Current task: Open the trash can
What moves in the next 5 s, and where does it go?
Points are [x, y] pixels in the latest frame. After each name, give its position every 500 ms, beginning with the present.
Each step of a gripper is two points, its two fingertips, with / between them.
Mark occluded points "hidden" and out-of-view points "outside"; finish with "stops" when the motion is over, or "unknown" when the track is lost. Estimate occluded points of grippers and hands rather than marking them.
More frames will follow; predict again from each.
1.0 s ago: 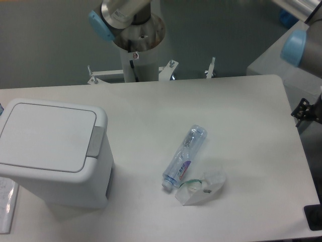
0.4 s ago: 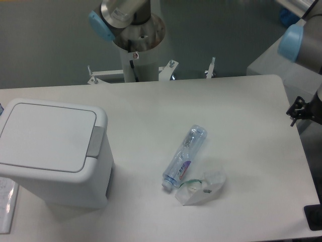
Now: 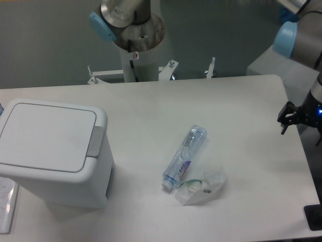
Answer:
white trash can lid: [47, 137] [47, 137] [47, 137] [47, 137] [47, 137] [47, 137] [47, 137] [29, 122] [12, 113] [9, 116] [6, 119]
gripper: [321, 142]/[288, 131] [320, 143]/[284, 138] [285, 149]/[248, 144] [223, 159]/[188, 154] [181, 153]/[145, 148] [145, 153]/[109, 149] [136, 150]/[100, 146] [135, 150]/[100, 146] [137, 153]/[102, 149] [156, 151]/[118, 147] [248, 136]/[212, 138]

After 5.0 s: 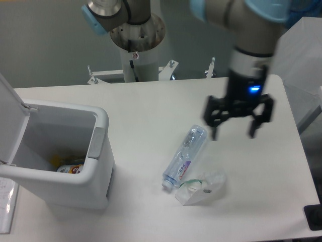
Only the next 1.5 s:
gripper: [248, 136]/[212, 138] [305, 123]/[270, 126] [314, 134]/[280, 135] [309, 132]/[276, 126]

